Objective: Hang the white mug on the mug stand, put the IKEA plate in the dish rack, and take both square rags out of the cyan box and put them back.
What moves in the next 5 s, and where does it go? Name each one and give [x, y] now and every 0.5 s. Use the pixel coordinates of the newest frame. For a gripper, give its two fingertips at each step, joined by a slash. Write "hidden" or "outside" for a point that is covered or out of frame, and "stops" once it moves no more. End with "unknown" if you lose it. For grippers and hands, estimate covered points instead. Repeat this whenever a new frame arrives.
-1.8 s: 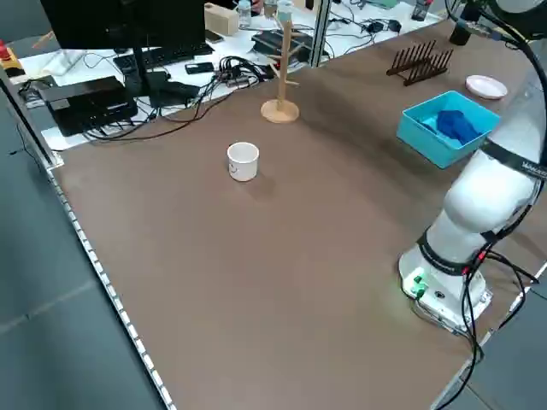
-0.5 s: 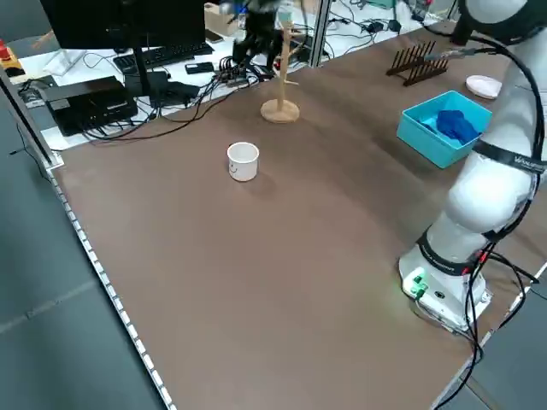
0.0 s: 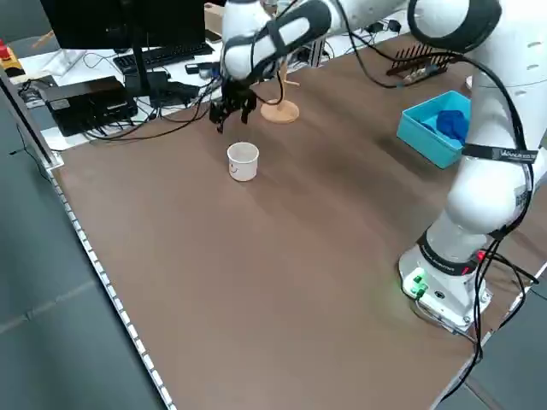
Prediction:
white mug: [243, 161] [243, 159] [244, 157] [244, 155] [253, 119] [262, 83] [266, 74] [268, 72] [270, 70] [275, 72] [280, 74]
pale pink plate: [486, 86] hidden hidden hidden hidden [475, 81] [477, 80] hidden hidden hidden hidden
robot's left gripper: [242, 122]/[220, 131] [241, 151]/[218, 160] [239, 160]/[226, 167] [232, 155]/[230, 156] [242, 99]/[241, 99] [252, 73]/[250, 73] [255, 70]/[254, 70] [257, 68]/[255, 69] [257, 65]/[255, 66] [264, 67]/[262, 67] [270, 71]/[268, 71]
robot's right gripper: [513, 34]/[508, 36] [503, 51]/[498, 55] [491, 65]/[485, 70] [488, 69]/[483, 74] [485, 73]/[481, 78] [482, 77]/[481, 78] [482, 75]/[482, 76] [499, 48]/[499, 48] outside outside outside

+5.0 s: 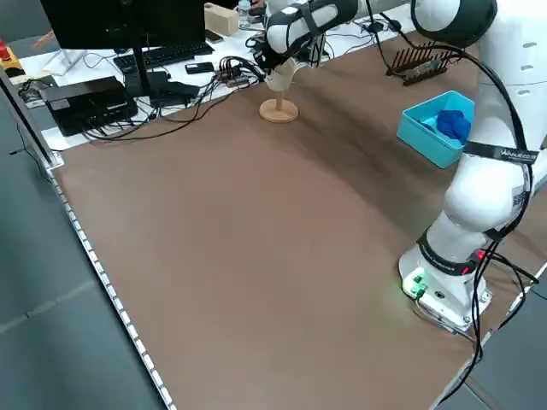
robot's left gripper: [270, 71]/[268, 71] [276, 60]/[259, 65] [289, 45]/[264, 54] [327, 27]/[301, 36] [364, 21]/[340, 28] [407, 38]/[384, 44] [443, 75]/[421, 80] [442, 105]/[422, 109] [442, 121]/[423, 124] [435, 128]/[418, 132] [428, 133]/[422, 135]
robot's right gripper: outside outside [481, 2]/[481, 3] [477, 5]/[476, 6] [473, 4]/[472, 5] [467, 5]/[467, 6] [466, 5]/[465, 5] [465, 1]/[465, 2] [463, 2]/[463, 3] [461, 6]/[461, 6] [458, 13]/[457, 14]

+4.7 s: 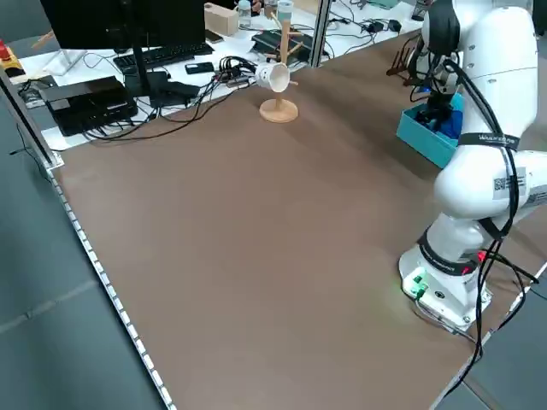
blue rag with grey edging: [431, 131] [429, 127] [426, 124] [401, 105] [376, 87] [353, 99] [333, 131] [312, 164] [282, 184] [252, 205] [245, 205]
robot's left gripper: [434, 131]/[419, 135] [424, 130]/[423, 131] [425, 116]/[424, 116] [431, 82]/[430, 82] [391, 62]/[390, 62] [348, 85]/[347, 85] [330, 120]/[329, 120] [316, 153]/[314, 153] [288, 178]/[287, 178] [245, 196]/[244, 195] [227, 200]/[225, 200]
robot's right gripper: [460, 10]/[459, 10] [457, 16]/[456, 17] [460, 13]/[452, 22] [462, 7]/[447, 26] [457, 12]/[441, 30] [457, 26]/[441, 44] outside outside [505, 4]/[495, 4] [499, 43]/[487, 44] [497, 75]/[484, 77]

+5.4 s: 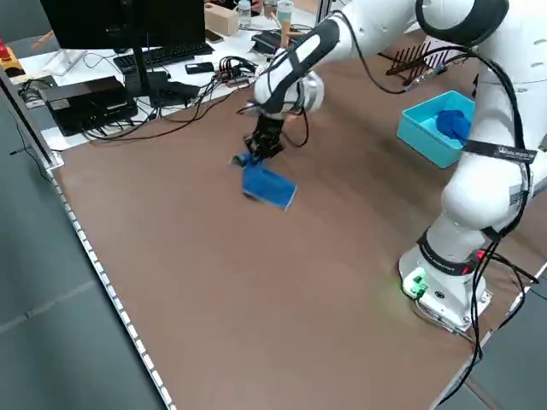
blue rag with grey edging: [266, 182] [305, 165] [315, 167] [306, 182] [295, 194] [276, 200] [257, 205] [317, 156] [376, 107] [411, 92] [430, 98]
dark blue rag: [457, 126] [457, 126] [457, 126] [457, 126] [458, 125] [460, 119] [462, 114] [470, 93] [477, 73] [477, 71] [474, 81]
robot's left gripper: [258, 165]/[257, 165] [302, 145]/[301, 145] [326, 141]/[325, 141] [317, 162]/[316, 162] [280, 190]/[279, 190] [242, 218]/[240, 218] [254, 185]/[252, 185] [313, 119]/[312, 119] [385, 81]/[384, 81] [422, 75]/[421, 75] [438, 82]/[437, 83]
robot's right gripper: [488, 95]/[474, 97] [475, 116]/[462, 120] [472, 118]/[459, 122] [464, 125]/[460, 126] [463, 125]/[463, 125] [465, 111]/[465, 111] [472, 96]/[472, 96] [493, 51]/[493, 51] [502, 29]/[502, 29] [487, 58]/[487, 58] [490, 68]/[490, 68]

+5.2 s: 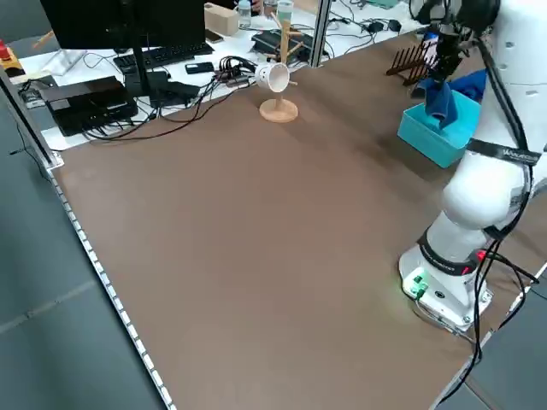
blue rag with grey edging: [438, 101] [432, 113] [428, 123] stops
dark blue rag: [473, 85] [478, 82] [482, 79] [482, 76] [482, 73] [485, 74] [489, 75] [493, 76] [484, 91] [472, 109] [460, 127]
robot's left gripper: [439, 88]/[438, 89] [444, 92]/[435, 97] [429, 69]/[410, 76] [379, 28]/[359, 33] [338, 4]/[313, 9] [331, 6]/[305, 11] [324, 10]/[299, 15] [323, 9]/[297, 14] [335, 9]/[309, 14] [335, 7]/[309, 12] [332, 1]/[307, 7]
robot's right gripper: [493, 72]/[493, 72] [502, 73]/[502, 73] [493, 73]/[493, 73] [478, 82]/[478, 83] [494, 61]/[494, 61] [503, 38]/[502, 38] [507, 47]/[506, 47] [515, 47]/[514, 47] [506, 63]/[505, 63] [494, 78]/[492, 78] [498, 73]/[485, 75]

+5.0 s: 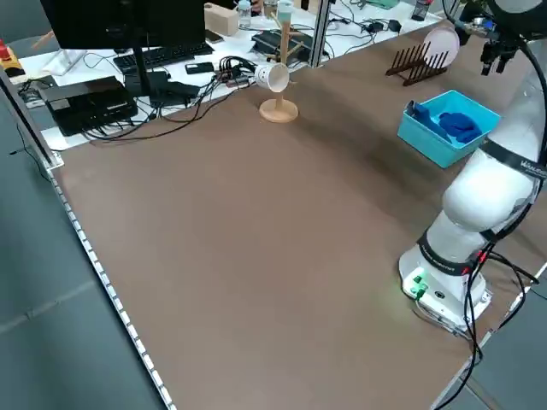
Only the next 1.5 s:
robot's right gripper: [498, 73]/[485, 75] [500, 18]/[482, 18] outside outside

